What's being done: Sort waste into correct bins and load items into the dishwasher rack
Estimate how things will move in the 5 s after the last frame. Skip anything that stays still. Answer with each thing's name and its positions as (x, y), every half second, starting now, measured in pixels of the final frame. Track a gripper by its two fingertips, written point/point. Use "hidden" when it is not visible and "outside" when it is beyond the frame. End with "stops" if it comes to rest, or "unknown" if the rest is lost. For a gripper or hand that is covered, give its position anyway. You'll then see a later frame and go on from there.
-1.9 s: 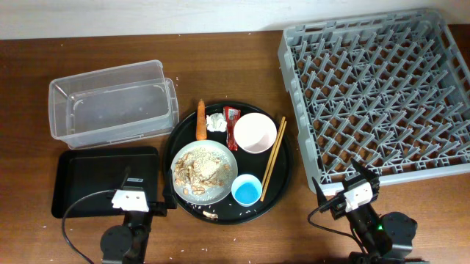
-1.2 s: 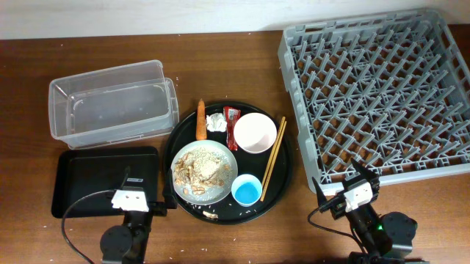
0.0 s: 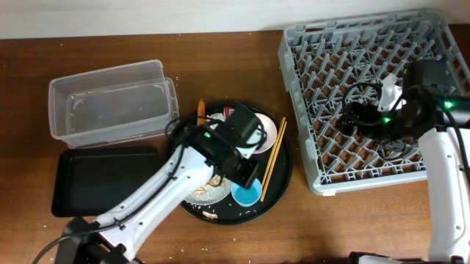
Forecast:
blue cup: (247, 190) (245, 193) (243, 128) (242, 136) (340, 146) (398, 153) (397, 155) (397, 155) hidden hidden hidden
pink bowl: (255, 133) (255, 133) (255, 133) (255, 133) (255, 133) (255, 133) (255, 133) (261, 128) (304, 90) (348, 53) (360, 56)
robot's left gripper: (235, 168)/(255, 178) (233, 187)/(233, 187) (232, 120)/(232, 120) (235, 120)/(238, 128) (233, 117)/(239, 127) (233, 118)/(239, 128) (129, 126)/(174, 126) (137, 129)/(179, 125) stops
robot's right gripper: (337, 125)/(371, 136) (337, 126)/(371, 137) (268, 147)/(270, 121) (253, 148)/(256, 132) (411, 144)/(426, 158) (387, 144)/(410, 165) (286, 124)/(319, 115) (267, 130)/(280, 130) (277, 119)/(277, 119) (341, 51)/(342, 51) (395, 61)/(396, 61)

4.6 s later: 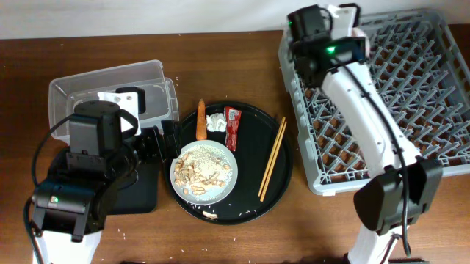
pink bowl: (357, 45) (361, 59) (364, 73) stops
wooden chopstick: (272, 156) (272, 156) (272, 156) (272, 156) (272, 156) (264, 133) (315, 100) (306, 96) stops
wooden chopstick: (274, 161) (274, 161) (274, 161) (274, 161) (274, 161) (277, 158) (278, 157) (278, 157) (278, 158) (311, 94) (307, 97)
robot's right gripper: (366, 49)/(366, 49) (388, 70)/(389, 70) (370, 73)/(373, 72) (289, 94)/(316, 84) (258, 150)/(271, 152) (260, 139)/(261, 139) (312, 100)/(313, 100) (257, 122)/(271, 121) (278, 156)/(278, 156) (304, 91)/(308, 88) (346, 87)/(384, 77)

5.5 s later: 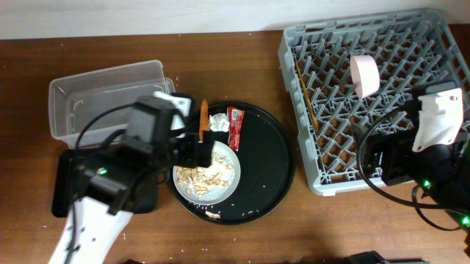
crumpled white tissue: (219, 122) hidden hidden hidden hidden hidden (147, 109) stops
red wrapper: (235, 128) (235, 128) (236, 129) (237, 129) (239, 129) (236, 129) (234, 129) (215, 127) (140, 102) stops
robot's left gripper: (174, 134)/(214, 139) (209, 118)/(238, 123) (206, 118)/(233, 123) (222, 124)/(222, 124) (123, 88)/(129, 86) (238, 135)/(253, 141) (222, 121)/(237, 125) (222, 119)/(222, 119) (118, 100)/(137, 94) (207, 154)/(221, 155) (234, 187)/(242, 191)
robot's right gripper: (354, 128)/(408, 115) (327, 108)/(373, 95) (373, 178)/(432, 155) stops

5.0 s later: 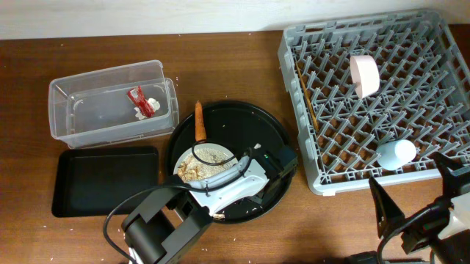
grey plate: (207, 175) (206, 166) (151, 154) (116, 170) (117, 161) (115, 166) (115, 167) (128, 168) (206, 113) (286, 53) (312, 64)
rice and food scraps: (205, 175) (203, 165) (148, 155) (117, 175) (117, 170) (115, 186) (116, 193) (112, 193) stops
robot's left gripper: (234, 187)/(242, 191) (235, 181)/(235, 181) (193, 161)/(193, 161) (148, 159)/(148, 159) (146, 154)/(146, 154) (134, 161)/(134, 161) (130, 166)/(130, 166) (118, 170)/(118, 170) (220, 117)/(220, 117) (291, 47)/(291, 47) (337, 76)/(337, 76)

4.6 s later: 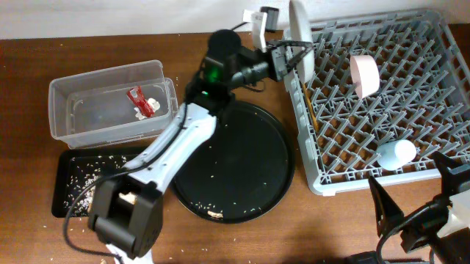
grey plate: (301, 41) (315, 69) (324, 86) stops
orange carrot: hidden hidden (202, 121) (202, 121) (202, 121) (173, 134) (122, 165) hidden (107, 189) hidden hidden
robot's left gripper: (313, 48)/(313, 48) (336, 79)/(336, 79) (319, 89)/(332, 83) (233, 100)/(268, 95) (190, 127)/(206, 127) (186, 126)/(194, 125) (122, 183)/(125, 177) (108, 171)/(113, 165) (110, 191)/(116, 184) (121, 199)/(124, 188) (143, 149)/(175, 127)

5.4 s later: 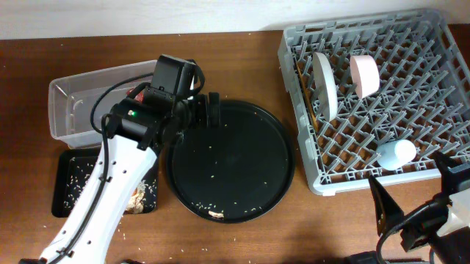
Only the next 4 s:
robot's left gripper: (177, 108)/(217, 105) (151, 72)/(198, 81) (114, 157)/(159, 161) (128, 170)/(169, 175) (135, 167)/(174, 171) stops
robot's right gripper: (372, 176)/(431, 154) (372, 176)/(431, 153) (372, 177)/(431, 154) (372, 177)/(431, 154) (372, 177)/(431, 154) (349, 169)/(399, 147) (341, 190)/(387, 172) (314, 180)/(351, 165) (311, 170)/(348, 156)

